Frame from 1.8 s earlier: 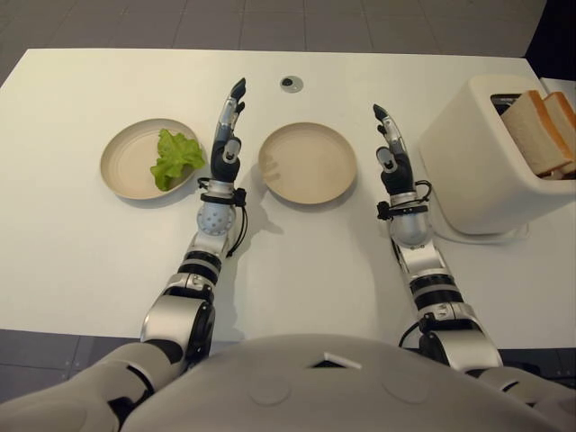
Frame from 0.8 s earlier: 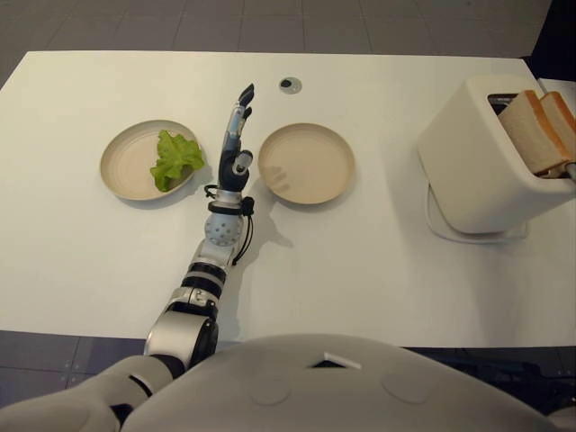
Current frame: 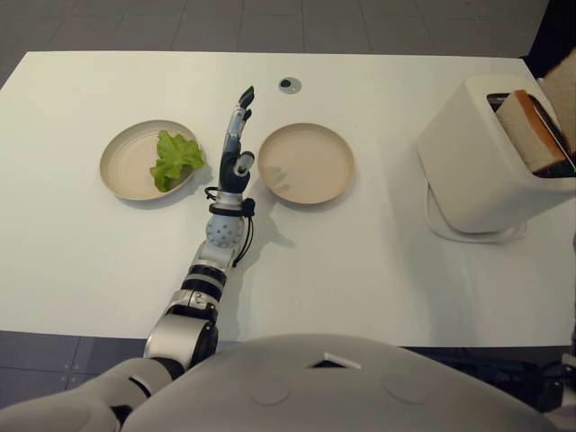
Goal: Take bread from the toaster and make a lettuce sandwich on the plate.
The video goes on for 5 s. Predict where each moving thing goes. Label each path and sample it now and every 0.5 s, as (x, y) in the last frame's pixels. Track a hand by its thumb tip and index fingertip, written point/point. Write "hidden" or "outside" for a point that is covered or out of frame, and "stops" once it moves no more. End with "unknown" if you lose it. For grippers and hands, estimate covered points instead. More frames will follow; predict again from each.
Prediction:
bread slice: (568, 97) (461, 137) (355, 177) (311, 192) stops
green lettuce leaf: (176, 158) (176, 158) (176, 158) (175, 154) (173, 147) (176, 142) (193, 159) (188, 157) (190, 150) (281, 160) (300, 169)
round beige plate: (150, 158) (150, 158) (150, 158) (151, 152) (153, 141) (158, 132) (181, 139) stops
round tan plate: (308, 163) (309, 176) (310, 188) stops
left robot hand: (249, 155)/(250, 111) (251, 150)/(247, 97) (252, 146)/(243, 83) (233, 148)/(223, 93) (200, 154)/(190, 119) (175, 160)/(166, 141) (211, 178)/(193, 148) (183, 172)/(178, 154) (192, 162)/(187, 143) (271, 167)/(275, 148) (288, 177)/(291, 158)
right robot hand: outside outside (321, 178)/(320, 161) (320, 185)/(313, 159) (318, 197)/(302, 156) (315, 208)/(292, 155) (312, 214)/(290, 163) (311, 215)/(290, 165) (307, 220)/(287, 171) (343, 197)/(315, 136) (433, 177)/(410, 98)

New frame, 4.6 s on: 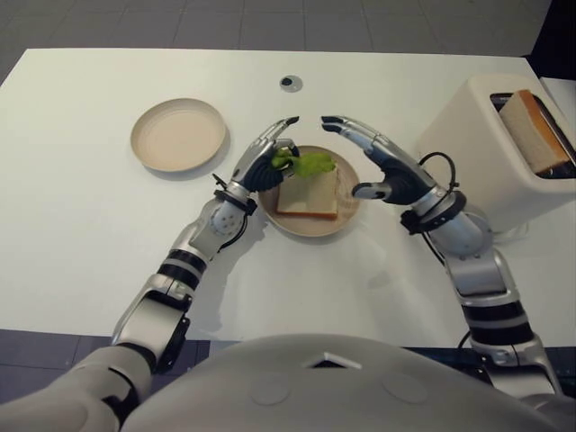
bread slice: (308, 189) (310, 189) (312, 191) (309, 190) (310, 190) (310, 188) (309, 182) (307, 175) (304, 171) (303, 144) (303, 144)
bread slice: (536, 133) (536, 133) (536, 133) (533, 128) (399, 136) (324, 154) (318, 165) (319, 159) (316, 163) (315, 135) (315, 135)
green lettuce leaf: (303, 163) (300, 170) (305, 185) (303, 187) (303, 189) (302, 187) (300, 180) (299, 172) (295, 167) (292, 141) (293, 142)
round tan plate: (310, 191) (313, 191) (315, 191) (311, 189) (310, 190) (310, 187) (311, 180) (311, 171) (306, 171) (307, 139) (307, 140)
left robot hand: (291, 169)/(296, 150) (287, 179)/(289, 160) (309, 210)/(307, 168) (285, 192)/(278, 136) (239, 159)/(233, 98) (253, 189)/(263, 125) (299, 224)/(319, 170) (313, 206)/(324, 178) (301, 222)/(305, 209) (301, 198)/(303, 190) (269, 175)/(275, 152)
right robot hand: (353, 192)/(322, 127) (453, 173)/(432, 90) (536, 138)/(551, 109) (524, 139)/(554, 118) (401, 136)/(416, 115) (333, 144)/(338, 126) (324, 153)/(331, 137) (378, 95)/(373, 88) (335, 247)/(321, 235) (314, 199)/(309, 190) (357, 178)/(356, 158)

